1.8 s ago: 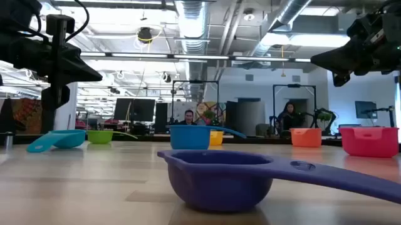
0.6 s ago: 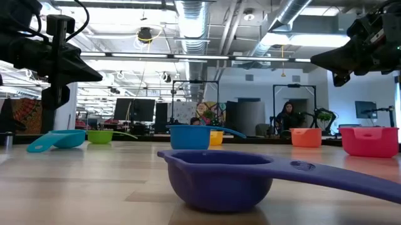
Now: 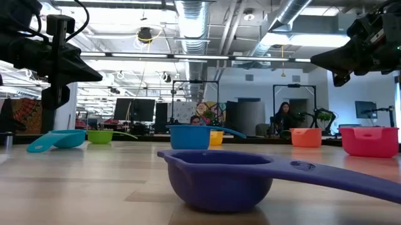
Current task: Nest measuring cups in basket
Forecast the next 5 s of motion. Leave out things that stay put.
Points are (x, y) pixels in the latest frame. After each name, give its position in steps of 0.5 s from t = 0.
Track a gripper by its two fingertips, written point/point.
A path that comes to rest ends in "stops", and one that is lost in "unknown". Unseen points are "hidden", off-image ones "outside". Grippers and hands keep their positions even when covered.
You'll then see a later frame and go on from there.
robot's left gripper: (101, 80)/(101, 80) (103, 81)/(103, 81) (107, 79)/(107, 79) (107, 80)/(107, 80) (101, 83)/(101, 83) (96, 75)/(96, 75) (102, 73)/(102, 73) (113, 69)/(114, 67) (118, 83)/(119, 79) (122, 66)/(123, 61) (125, 69)/(125, 64)
robot's right gripper: (313, 60)/(312, 62) (313, 60)/(312, 62) (313, 60)/(312, 61) (313, 45)/(312, 47) (307, 46)/(308, 52) (303, 82)/(311, 86) (308, 94)/(320, 94) (317, 110)/(330, 111) (336, 118)/(346, 120) (350, 115)/(358, 118) (362, 118)/(376, 122)

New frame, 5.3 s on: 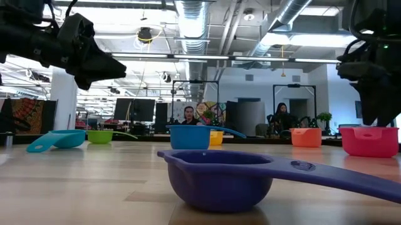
pink measuring cup: (370, 142) (369, 142) (320, 115) (309, 106) (307, 115) (305, 124) (304, 132) stops
robot's left gripper: (127, 74)/(127, 70) (128, 75)/(128, 71) (128, 76)/(129, 71) (127, 77)/(128, 73) (127, 76)/(128, 72) (124, 53)/(124, 49) (118, 53)/(118, 50) (113, 73)/(113, 70) (108, 75)/(106, 72) (103, 78)/(102, 76) (103, 79)/(101, 76)
robot's right gripper: (368, 126)/(384, 128) (380, 138)/(385, 138) (326, 107)/(326, 107) (316, 100)/(316, 100) (311, 116)/(311, 116) (310, 128)/(310, 128) (309, 128)/(312, 128) (296, 100)/(303, 101) (284, 79)/(291, 81) (278, 71)/(284, 74) (271, 62)/(277, 65)

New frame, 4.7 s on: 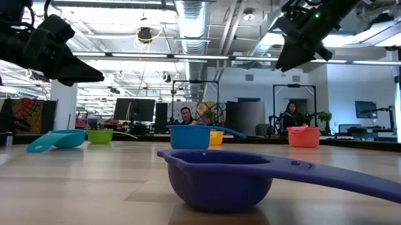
robot's right gripper: (275, 67)/(281, 70) (273, 64)/(279, 67) (274, 65)/(279, 68) (236, 74)/(241, 78) (208, 89)/(214, 92) (207, 84)/(213, 88) (208, 83)/(214, 88) (208, 84)/(214, 89) (209, 84)/(214, 88) (194, 100)/(200, 104) (192, 124)/(198, 122)

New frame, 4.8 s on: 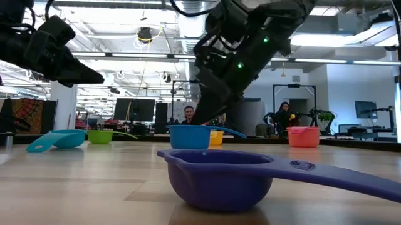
blue measuring cup: (195, 137) (204, 137) (212, 137) (241, 122) (275, 103) (299, 106) (306, 122) (306, 131) (306, 132) stops
robot's right gripper: (193, 124)/(200, 123) (194, 126)/(197, 125) (198, 135)/(199, 136) (212, 124)/(213, 124) (278, 97)/(280, 98) (314, 106)/(316, 106) (316, 124)/(320, 124) (312, 126)/(321, 127) (324, 120)/(335, 121) (308, 137)/(317, 138) (295, 123)/(304, 124)

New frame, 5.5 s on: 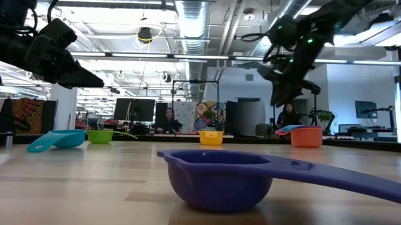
robot's right gripper: (270, 106)/(276, 107) (268, 125)/(273, 124) (284, 130)/(288, 130) (290, 109)/(294, 109) (264, 95)/(268, 97) (219, 97)/(224, 100) (220, 119)/(225, 120) (219, 128)/(224, 129) (217, 127)/(222, 128) (219, 128)/(224, 129) (218, 126)/(228, 129)

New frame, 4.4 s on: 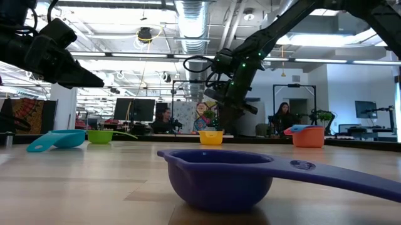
yellow measuring cup: (211, 137) (215, 135) (220, 133) (228, 128) (253, 115) (278, 101) (298, 95) (302, 101) (305, 107) (307, 113) (306, 119)
robot's right gripper: (218, 128)/(223, 129) (217, 126)/(227, 129) (219, 141)/(226, 143) (228, 125)/(230, 125) (281, 99)/(282, 99) (297, 94)/(298, 95) (305, 97)/(306, 97) (314, 111)/(316, 111) (318, 112)/(322, 112) (313, 111)/(318, 111) (315, 117)/(320, 117)

